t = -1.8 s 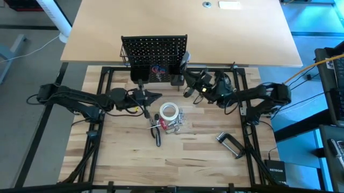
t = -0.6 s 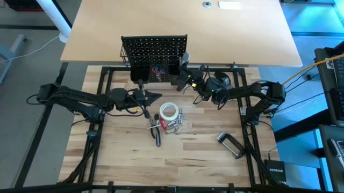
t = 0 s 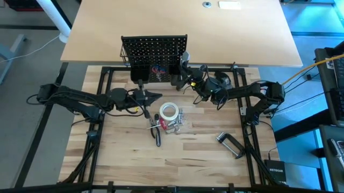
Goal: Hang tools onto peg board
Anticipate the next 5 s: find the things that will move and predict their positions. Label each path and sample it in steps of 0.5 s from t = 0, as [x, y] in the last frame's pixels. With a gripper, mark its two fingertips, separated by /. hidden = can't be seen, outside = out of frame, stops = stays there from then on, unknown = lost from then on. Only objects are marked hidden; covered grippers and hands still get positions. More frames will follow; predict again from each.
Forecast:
robot's left gripper: [162, 95]/[162, 95] [162, 96]/[162, 96] [162, 96]/[162, 96] [162, 96]/[162, 96] [162, 98]/[162, 98] [156, 102]/[156, 103] [150, 107]/[151, 111] [151, 114]/[149, 119] [154, 121]/[151, 126] [152, 124]/[151, 129] [148, 127]/[147, 132]
robot's right gripper: [179, 65]/[181, 64] [178, 66]/[181, 64] [177, 68]/[181, 65] [174, 92]/[177, 87] [178, 127]/[177, 122] [181, 128]/[180, 123] stops

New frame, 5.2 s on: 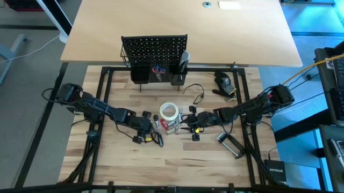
black-handled pliers: [154, 132] [154, 132] [154, 132] [152, 132] [152, 128] [154, 110] [153, 91] [158, 90] [161, 93] [164, 94] [168, 95]
robot's left gripper: [152, 128]/[150, 133] [151, 129]/[150, 133] [150, 130]/[149, 132] [144, 133]/[144, 135] [148, 128]/[147, 131] [153, 111]/[153, 114] [154, 86]/[155, 88] [161, 88]/[162, 91] [161, 91]/[162, 93] [166, 94]/[167, 96] [168, 97]/[170, 100]
robot's right gripper: [180, 128]/[180, 123] [180, 128]/[180, 123] [180, 128]/[180, 123] [180, 128]/[180, 123] [180, 128]/[180, 123] [180, 124]/[180, 119] [189, 97]/[191, 91] [172, 96]/[177, 86] [167, 96]/[171, 86] [162, 97]/[166, 87] [164, 92]/[165, 89]

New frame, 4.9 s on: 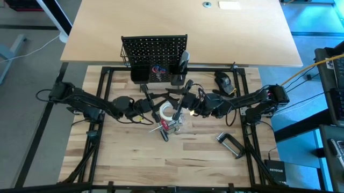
black-handled pliers: [167, 96] [173, 92] [183, 74] [180, 65] stops
robot's left gripper: [168, 97]/[170, 100] [164, 91]/[167, 96] [151, 84]/[155, 90] [150, 83]/[154, 89] [151, 84]/[155, 90] [151, 84]/[154, 90] [151, 84]/[155, 90] [151, 85]/[155, 91] [159, 94]/[161, 100] [167, 101]/[168, 108] [170, 110]/[170, 116]
robot's right gripper: [163, 93]/[166, 88] [167, 88]/[168, 86] [182, 72]/[183, 70] [180, 61]/[181, 60] [175, 64]/[176, 62] [173, 65]/[175, 63] [176, 64]/[181, 59] [181, 90]/[184, 83] [188, 119]/[189, 112] [187, 113]/[188, 107] [188, 114]/[189, 107]

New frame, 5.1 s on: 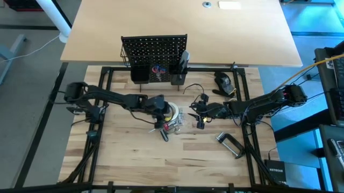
silver wire clip: [182, 118] [182, 118] [182, 118] [182, 118] [182, 118] [181, 118] [181, 116] [181, 116] [181, 112] stops
robot's left gripper: [170, 112]/[170, 117] [165, 115]/[165, 120] [163, 115]/[164, 120] [164, 115]/[164, 120] [164, 115]/[164, 120] [164, 115]/[164, 120] [164, 115]/[164, 120] [164, 115]/[164, 120] [173, 111]/[174, 117] [178, 109]/[180, 114] [179, 110]/[180, 114]
robot's right gripper: [188, 114]/[189, 107] [188, 118]/[188, 112] [182, 123]/[181, 117] [182, 121]/[181, 115] [181, 121]/[181, 117] [182, 118]/[182, 117] [182, 115]/[182, 115] [183, 114]/[183, 114] [183, 107]/[183, 107] stops

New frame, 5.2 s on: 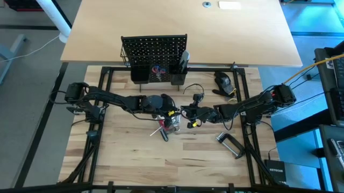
silver wire clip: [181, 110] [181, 110] [180, 110] [177, 108] [166, 97] [150, 78] [143, 70] stops
robot's left gripper: [179, 111]/[180, 113] [179, 110]/[179, 110] [178, 109]/[178, 109] [177, 111]/[177, 111] [164, 102]/[164, 102] [146, 80]/[146, 80] [142, 71]/[142, 71] [143, 73]/[146, 76] [137, 106]/[139, 110] [145, 113]/[146, 117] [146, 113]/[148, 117]
robot's right gripper: [181, 107]/[181, 107] [181, 108]/[181, 107] [182, 112]/[184, 105] [198, 118]/[199, 111] [195, 119]/[197, 112] [195, 117]/[197, 110] stops

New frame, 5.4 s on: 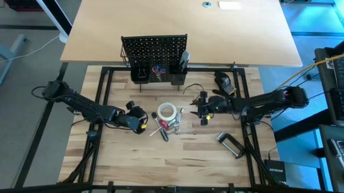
small silver metal piece: [182, 110] [182, 110] [182, 110] [181, 111] [180, 108] [167, 102] [150, 92] [141, 79] hidden hidden hidden
robot's right gripper: [190, 112]/[190, 105] [183, 112]/[182, 106] [181, 114]/[179, 109] [181, 112]/[181, 110] [181, 108]/[180, 106] [168, 103]/[168, 100] [150, 91]/[150, 88] [141, 76]/[142, 73] [142, 74]/[144, 70] [143, 89]/[146, 80] [175, 114]/[175, 106]

